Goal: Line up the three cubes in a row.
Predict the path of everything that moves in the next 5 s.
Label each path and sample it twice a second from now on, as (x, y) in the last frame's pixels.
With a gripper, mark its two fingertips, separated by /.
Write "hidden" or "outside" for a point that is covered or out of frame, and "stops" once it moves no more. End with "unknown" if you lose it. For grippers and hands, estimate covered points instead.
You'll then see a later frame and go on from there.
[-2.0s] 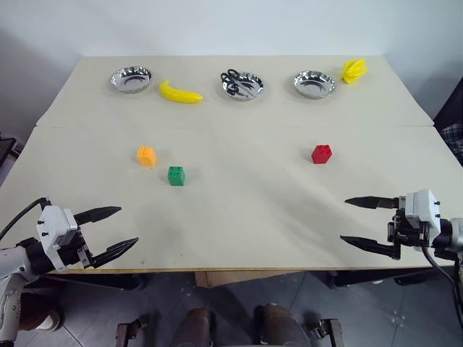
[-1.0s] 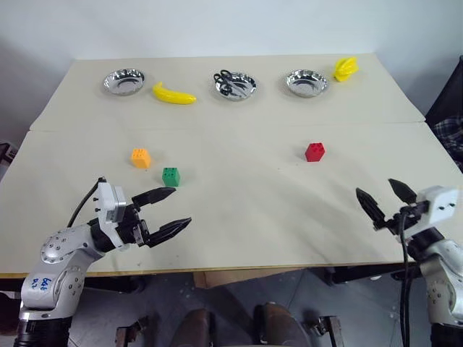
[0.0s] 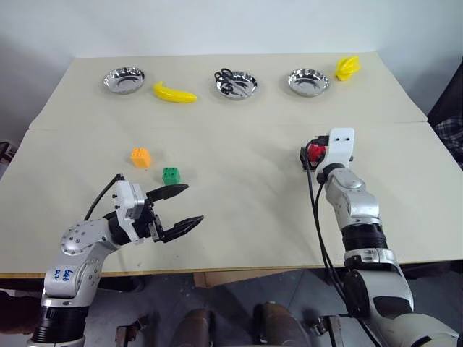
red cube: (316, 153) (303, 174) (290, 195) (290, 200) (291, 201) (293, 203) (295, 203) (297, 204) (302, 205) stops
green cube: (171, 177) (171, 177) (171, 177) (171, 177) (171, 177) (172, 177) (175, 176) (178, 175) (182, 174) (185, 173) (202, 182)
orange cube: (141, 158) (141, 158) (142, 158) (141, 158) (142, 158) (142, 157) (146, 156) (149, 155) (154, 153) stops
left gripper: (190, 186)/(204, 216) (185, 196)/(196, 229) (180, 207)/(188, 241) (177, 215)/(185, 251) (174, 213)/(182, 250) (170, 208)/(181, 242) (163, 192)/(183, 216) (157, 176)/(185, 189) (161, 167)/(194, 173) (172, 170)/(199, 175) (197, 178)/(209, 187)
right gripper: (324, 148)/(305, 150) (301, 167)/(292, 176) (279, 186)/(279, 201) (277, 191)/(280, 207) (279, 191)/(282, 209) (281, 180)/(284, 211) (293, 183)/(293, 217) (305, 186)/(302, 223) (310, 193)/(306, 232) (308, 199)/(302, 237) (321, 207)/(315, 244)

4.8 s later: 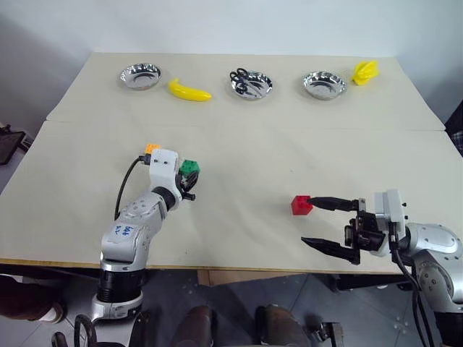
green cube: (189, 171) (222, 200) (261, 200) (262, 203) (262, 205) stops
left gripper: (179, 169)/(198, 172) (224, 192)/(227, 210) (261, 192)/(264, 207) (261, 194)/(263, 216) (261, 196)/(262, 224) (228, 190)/(235, 216) (164, 189)/(184, 204) (100, 187)/(133, 192) (124, 165)/(151, 169) (138, 154)/(159, 158) (152, 144)/(170, 147)
right gripper: (307, 200)/(301, 238) (344, 217)/(337, 254) (351, 223)/(342, 261) (347, 222)/(339, 261) (344, 221)/(336, 261) (337, 214)/(329, 254) (328, 197)/(318, 237) (319, 181)/(308, 220) (319, 189)/(309, 228) (321, 195)/(313, 234) (323, 199)/(315, 239)

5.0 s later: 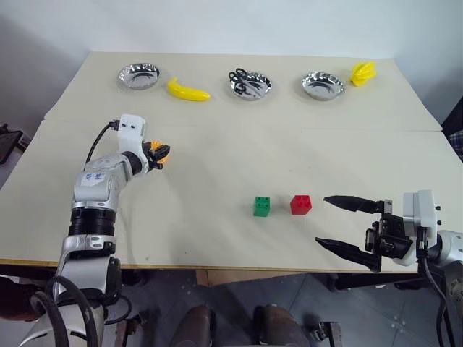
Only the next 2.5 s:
orange cube: (158, 152) (196, 179) (224, 200) (217, 203) (217, 205) (213, 206)
left gripper: (152, 144)/(170, 147) (200, 174)/(207, 183) (236, 197)/(235, 211) (229, 199)/(228, 213) (226, 194)/(225, 222) (162, 186)/(171, 217)
right gripper: (323, 199)/(315, 239) (345, 208)/(335, 247) (364, 213)/(350, 252) (361, 210)/(347, 248) (352, 208)/(340, 246) (339, 207)/(333, 246)

